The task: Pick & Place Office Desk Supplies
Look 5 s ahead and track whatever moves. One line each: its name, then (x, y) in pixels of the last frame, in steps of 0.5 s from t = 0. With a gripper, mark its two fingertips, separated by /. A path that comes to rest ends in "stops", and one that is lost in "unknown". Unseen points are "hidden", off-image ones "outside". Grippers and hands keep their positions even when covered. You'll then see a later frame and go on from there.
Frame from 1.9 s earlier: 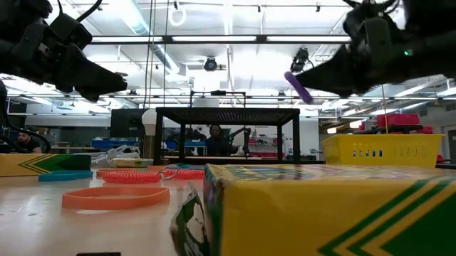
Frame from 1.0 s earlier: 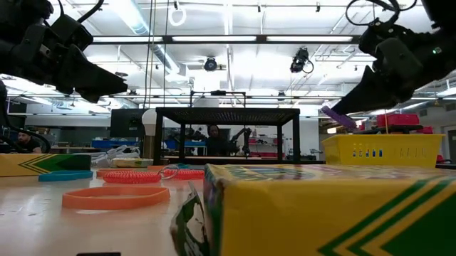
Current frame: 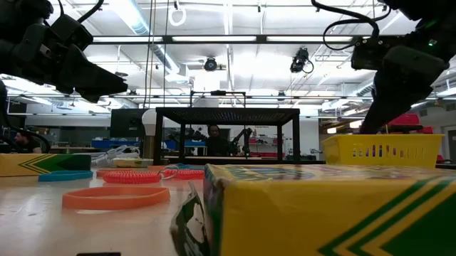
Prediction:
orange coil keychain: (184, 174) (184, 174) (184, 174) (184, 174) (184, 174) (184, 174) (184, 174) (185, 175) (183, 175) (162, 164) (112, 106)
orange coil keychain: (133, 177) (133, 177) (133, 177) (133, 177) (133, 177) (133, 177) (133, 177) (133, 177) (133, 177) (108, 178) (96, 179)
robot's right gripper: (361, 132)/(361, 134) (321, 91)/(320, 98) (293, 77)/(290, 83) (242, 102)/(239, 103) (223, 121)/(214, 119) (205, 149)/(195, 144) (198, 155)/(186, 150) (195, 178)/(184, 171) (195, 179)/(194, 179) (169, 165)/(169, 165) (116, 104)/(116, 104)

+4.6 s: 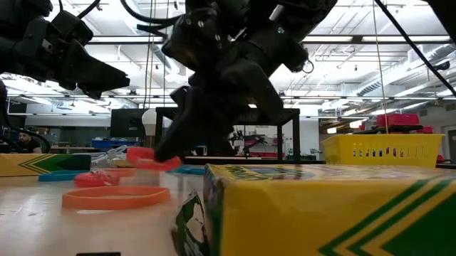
orange coil keychain: (153, 159) (101, 92) (147, 48) (232, 79) (316, 97) (344, 128) (358, 143) (364, 146) (369, 150) stops
robot's left gripper: (130, 83)/(124, 77) (130, 83)/(124, 77) (130, 83)/(124, 77) (130, 83)/(124, 77) (129, 84)/(124, 78) (129, 84)/(124, 78) (129, 84)/(124, 78) (129, 84)/(124, 78) (129, 85)/(124, 79) (127, 90)/(119, 83) (130, 107)/(113, 102)
robot's right gripper: (157, 155)/(157, 155) (107, 86)/(107, 86) (152, 46)/(152, 46) (234, 75)/(234, 75) (314, 93)/(314, 93) (338, 130)/(338, 130) (366, 146)/(366, 146) (353, 137)/(350, 138) (286, 67)/(283, 74) (256, 87)/(252, 91) (261, 92)/(255, 95)

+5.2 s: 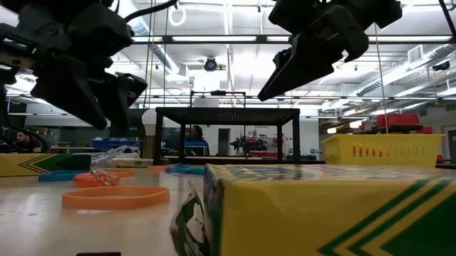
orange coil keychain: (96, 179) (96, 179) (96, 179) (95, 179) (97, 180) (131, 162) (172, 118) (185, 68) (184, 60) (188, 58) (193, 56)
robot's left gripper: (128, 127)/(104, 125) (97, 149)/(47, 147) (107, 171)/(58, 177) (103, 186)/(71, 192) (100, 187)/(98, 188) (135, 157)/(134, 157) (176, 99)/(175, 99) (182, 52)/(181, 52) (180, 48)/(179, 48) (187, 47)/(187, 47) (190, 43)/(190, 43)
robot's right gripper: (265, 96)/(259, 98) (273, 102)/(266, 103) (272, 101)/(265, 103) (271, 100)/(264, 102) (271, 100)/(264, 102) (269, 98)/(262, 100) (255, 71)/(247, 77) (234, 31)/(226, 39) (206, 36)/(205, 45) (205, 51)/(202, 60) (202, 40)/(200, 50)

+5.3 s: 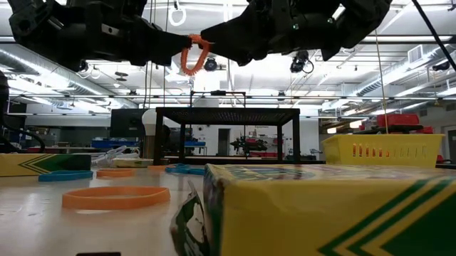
orange coil keychain: (195, 55) (195, 56) (195, 56) (195, 61) (198, 72) (217, 79) (269, 87) (323, 105) hidden hidden hidden
robot's left gripper: (190, 43)/(190, 42) (191, 44)/(190, 44) (190, 45)/(190, 45) (191, 47)/(186, 43) (185, 62)/(168, 53) (160, 58)/(143, 50) (158, 63)/(144, 55) (160, 61)/(146, 54) (168, 68)/(155, 61) (181, 77)/(170, 71) (206, 105)/(199, 106)
robot's right gripper: (201, 37)/(199, 45) (186, 49)/(185, 55) (188, 62)/(188, 63) (189, 68)/(189, 68) (191, 72)/(190, 72) (200, 87)/(200, 87) (274, 80)/(274, 80) (329, 114)/(328, 114) (356, 125)/(354, 125) (356, 124)/(348, 125) (317, 111)/(310, 112)

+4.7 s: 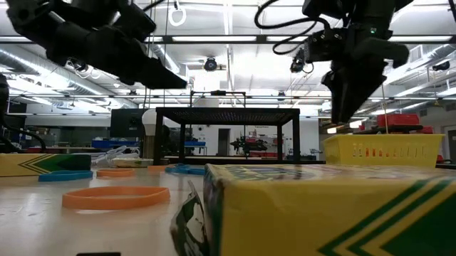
yellow coil keychain: hidden hidden hidden hidden hidden (225, 163) (232, 146) (228, 105) (219, 72) (209, 38) (211, 46)
robot's left gripper: (187, 86)/(179, 82) (213, 117)/(207, 120) (221, 154)/(214, 160) (218, 166)/(212, 171) (217, 169)/(213, 171) (218, 170)/(218, 170) (228, 142)/(228, 142) (221, 96)/(221, 96) (207, 30)/(207, 30) (196, 21)/(196, 21) (200, 34)/(200, 34)
robot's right gripper: (342, 121)/(334, 122) (318, 109)/(309, 110) (328, 91)/(316, 94) (328, 85)/(317, 89) (326, 84)/(315, 88) (326, 83)/(314, 88) (314, 69)/(302, 74) (308, 80)/(295, 79) (282, 51)/(275, 51) (251, 51)/(246, 54) (236, 37)/(230, 43)

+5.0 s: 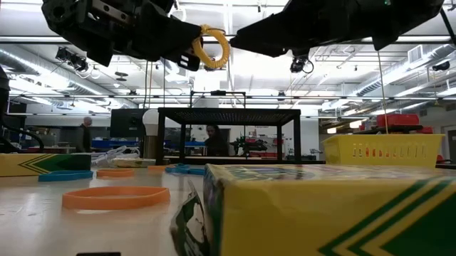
yellow coil keychain: (211, 47) (214, 48) (215, 50) (216, 52) (217, 57) (220, 68) (249, 88) (264, 64) hidden hidden hidden
robot's left gripper: (201, 34)/(201, 34) (203, 32)/(203, 32) (203, 33)/(203, 33) (204, 34)/(203, 33) (214, 17)/(205, 6) (186, 38)/(172, 24) (166, 37)/(152, 24) (149, 52)/(138, 41) (148, 77)/(137, 69) stops
robot's right gripper: (236, 36)/(230, 42) (213, 44)/(209, 49) (211, 49)/(209, 51) (213, 59)/(212, 59) (214, 61)/(213, 61) (217, 69)/(217, 69) (245, 89)/(244, 89) (259, 68)/(258, 68) (336, 83)/(335, 83) (362, 127)/(361, 127) (372, 138)/(362, 138)

